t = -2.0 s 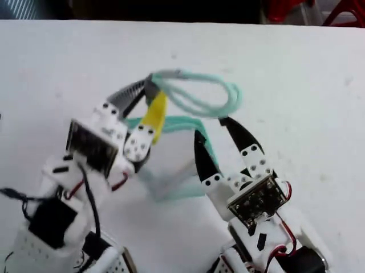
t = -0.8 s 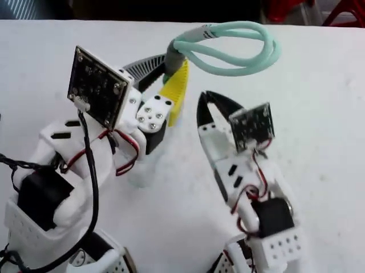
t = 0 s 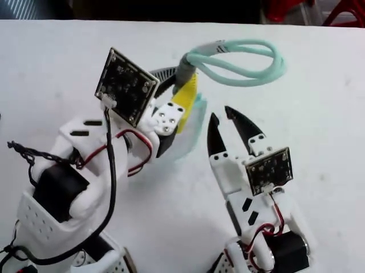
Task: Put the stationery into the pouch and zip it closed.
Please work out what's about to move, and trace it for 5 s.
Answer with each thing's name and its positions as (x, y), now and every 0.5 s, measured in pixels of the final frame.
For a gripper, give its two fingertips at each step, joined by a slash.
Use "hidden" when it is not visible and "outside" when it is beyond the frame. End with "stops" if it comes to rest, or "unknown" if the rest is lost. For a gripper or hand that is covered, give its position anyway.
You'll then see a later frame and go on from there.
mint-trimmed mesh zipper pouch: (168, 132) (188, 130) (182, 124) (189, 129) (196, 134) (202, 139) (205, 142) (202, 154) (201, 160) (201, 164) (161, 166)
left gripper: (184, 67)/(196, 72) (188, 69)/(200, 76) (204, 83)/(214, 89) (201, 96)/(210, 104) (198, 109)/(206, 120) (194, 122)/(201, 135) (192, 122)/(198, 136) (185, 128)/(194, 144) (185, 129)/(194, 147) (176, 126)/(201, 153) (104, 106)/(135, 123)
right gripper: (213, 112)/(225, 106) (204, 139)/(217, 129) (209, 133)/(252, 112) (208, 124)/(246, 107) (207, 115)/(240, 103) (206, 106)/(235, 98) (188, 118)/(229, 102) (176, 121)/(195, 111) (174, 123)/(182, 119) (196, 95)/(204, 93) (202, 78)/(209, 76)

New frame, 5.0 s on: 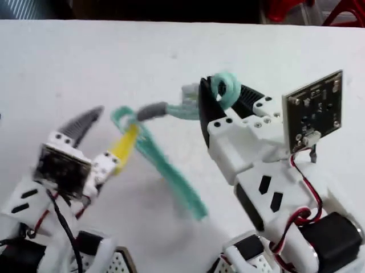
mint-trimmed mesh zipper pouch: (161, 166) (119, 164) (113, 157) (108, 152) (108, 152) (108, 152) (108, 152) (108, 152) (108, 152) (108, 148) (116, 132)
left gripper: (104, 106)/(135, 123) (99, 97)/(135, 109) (69, 102)/(94, 107) (46, 107)/(63, 108) (48, 115)/(68, 119) (49, 119)/(69, 124) (42, 108)/(53, 110) (46, 110)/(53, 115) (50, 113)/(55, 119) (50, 103)/(55, 108) (69, 81)/(74, 86)
right gripper: (202, 78)/(209, 76) (192, 73)/(198, 72) (183, 95)/(189, 94) (176, 116)/(181, 114) (176, 129)/(181, 127) (174, 141)/(179, 139) (168, 149)/(173, 147) (167, 151)/(172, 148) (167, 151)/(172, 148) (167, 151)/(172, 148) (178, 142)/(183, 139)

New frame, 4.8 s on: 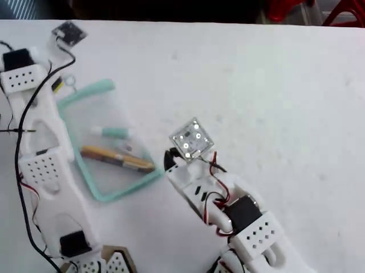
mint-trimmed mesh zipper pouch: (107, 141) (130, 118) (126, 130) (122, 142) (121, 148) (123, 150) (126, 151) (128, 151) (131, 148) (132, 147) (138, 153)
left gripper: (50, 89)/(55, 93) (97, 69)/(103, 74) (95, 89)/(101, 97) (93, 108)/(98, 119) (92, 119)/(96, 133) (95, 123)/(100, 136) (95, 123)/(108, 141) (93, 119)/(119, 148) (39, 120)/(80, 142) (68, 144)/(102, 171) (91, 152)/(120, 182)
right gripper: (167, 151)/(172, 148) (194, 128)/(201, 126) (162, 130)/(178, 115) (130, 133)/(156, 104) (98, 135)/(125, 101) (100, 139)/(113, 112) (106, 134)/(113, 115) (114, 123)/(122, 113) (125, 111)/(136, 103) (137, 106)/(148, 102) (144, 114)/(155, 110)

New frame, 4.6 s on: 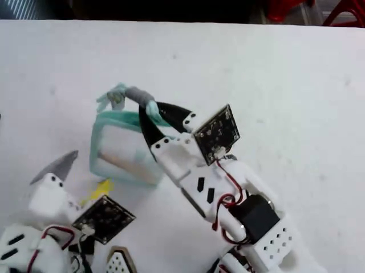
mint-trimmed mesh zipper pouch: (132, 147) (139, 154) (146, 162) (152, 169) (157, 173) (157, 164) (164, 133) (162, 128) (158, 132) (161, 128) (164, 127)
left gripper: (78, 150)/(109, 179) (95, 153)/(123, 183) (111, 155)/(136, 188) (124, 159)/(147, 194) (123, 166)/(152, 202) (130, 164)/(149, 181) (143, 138)/(156, 141) (142, 136)/(156, 136) (139, 142)/(153, 142) (142, 139)/(155, 139) (142, 139)/(156, 139)
right gripper: (140, 105)/(150, 102) (146, 116)/(156, 113) (152, 128)/(163, 123) (157, 136)/(169, 131) (163, 132)/(174, 128) (164, 125)/(175, 122) (171, 107)/(183, 105) (163, 90)/(174, 88) (151, 75)/(161, 72) (170, 63)/(180, 61) (179, 57)/(189, 54)

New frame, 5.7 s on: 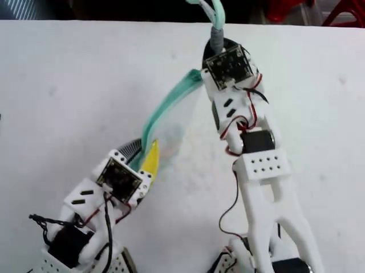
mint-trimmed mesh zipper pouch: (167, 124) (162, 123) (156, 122) (151, 121) (147, 113) (143, 106) (139, 92) (148, 68) (188, 110) (185, 136) (182, 150)
left gripper: (144, 138)/(157, 139) (140, 135)/(152, 136) (135, 131)/(147, 132) (130, 127)/(142, 128) (129, 109)/(140, 110) (128, 90)/(138, 93) (129, 69)/(138, 72) (154, 49)/(160, 57) (214, 102)/(222, 110) (192, 135)/(208, 142) (168, 128)/(182, 135)
right gripper: (210, 40)/(220, 38) (215, 66)/(237, 57) (219, 92)/(254, 77) (224, 118)/(271, 97) (229, 126)/(261, 113) (234, 134)/(250, 129) (238, 140)/(242, 142) (244, 139)/(247, 140) (265, 134)/(268, 135) stops

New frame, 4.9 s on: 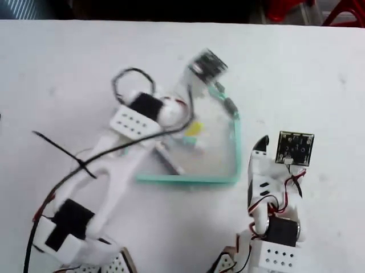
left gripper: (174, 126)/(189, 134) (143, 132)/(154, 138) (113, 139)/(119, 142) (116, 136)/(124, 138) (123, 126)/(130, 127) (122, 129)/(129, 130) (120, 131)/(127, 133) (110, 120)/(117, 121) (62, 83)/(71, 84) (23, 129)/(28, 130) (7, 164)/(9, 165)
right gripper: (266, 135)/(269, 136) (260, 136)/(267, 137) (254, 136)/(265, 138) (240, 128)/(254, 130) (234, 125)/(245, 126) (233, 126)/(243, 128) (236, 127)/(246, 131) (241, 116)/(250, 120) (263, 99)/(271, 99) (255, 115)/(261, 114) (259, 145)/(265, 144)

